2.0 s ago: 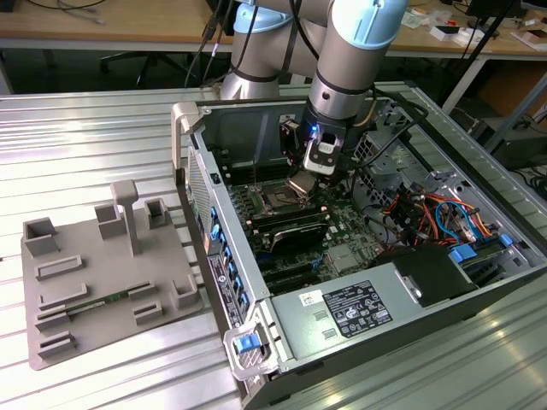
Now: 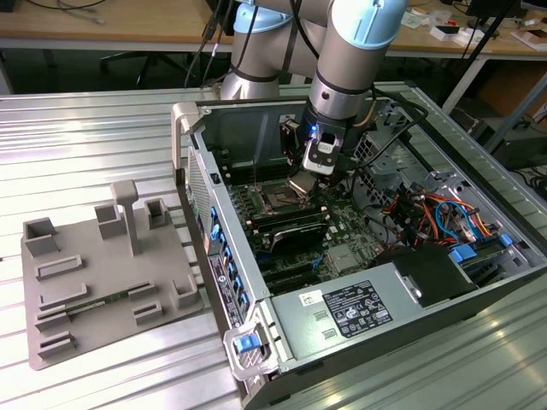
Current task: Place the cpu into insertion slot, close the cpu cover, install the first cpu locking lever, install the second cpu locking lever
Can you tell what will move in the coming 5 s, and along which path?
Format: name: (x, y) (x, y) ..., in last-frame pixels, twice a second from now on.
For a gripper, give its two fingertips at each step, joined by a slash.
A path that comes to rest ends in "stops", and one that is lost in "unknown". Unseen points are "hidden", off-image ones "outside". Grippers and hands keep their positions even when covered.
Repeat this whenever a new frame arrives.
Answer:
silver CPU chip: (302, 183) (299, 182) (297, 182) (295, 181) stops
gripper: (314, 189)/(295, 175) (314, 189)/(295, 175) (310, 190)/(291, 176) (306, 189)/(287, 174) stops

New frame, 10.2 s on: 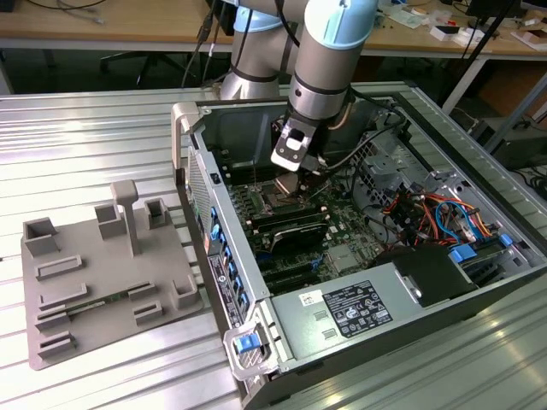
silver CPU chip: (288, 183) (287, 183) (285, 184) (285, 185) (284, 185) (282, 187) (280, 188) (279, 189) stops
gripper: (300, 191)/(285, 175) (297, 192)/(283, 175) (296, 192)/(282, 176) (295, 193)/(282, 176) (294, 194)/(282, 176) (292, 196)/(281, 179) (291, 198)/(282, 180) (289, 199)/(280, 181) stops

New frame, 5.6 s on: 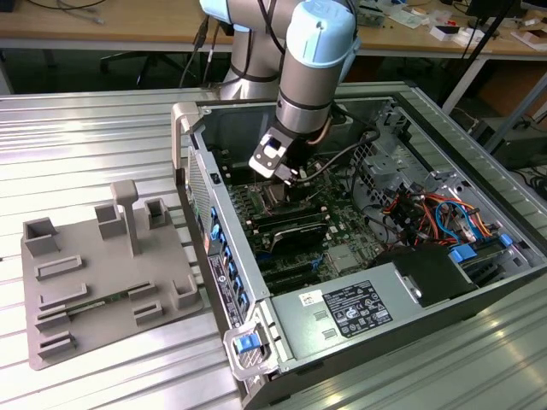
gripper: (287, 202)/(278, 185) (287, 203)/(278, 185) (287, 203)/(278, 185) (287, 203)/(278, 185) (288, 205)/(277, 184) (288, 205)/(277, 184) (289, 201)/(278, 181) (289, 196)/(278, 176) (285, 190)/(281, 183) stops

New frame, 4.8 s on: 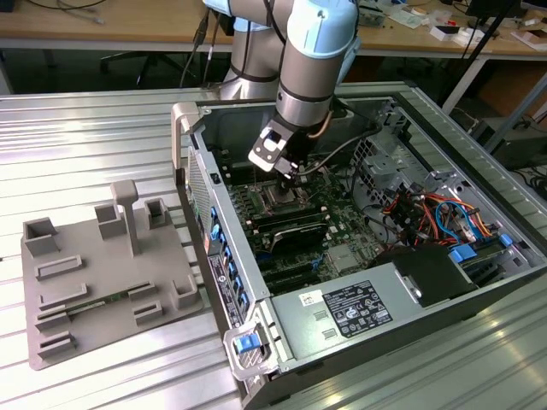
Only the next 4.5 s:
gripper: (282, 190)/(282, 190) (282, 192)/(282, 191) (283, 190)/(283, 189) (286, 188)/(286, 188) (286, 187)/(286, 187) (286, 187)/(286, 186) (286, 186)/(286, 186) (286, 186)/(286, 186) (288, 186)/(287, 185) (291, 184)/(291, 183)

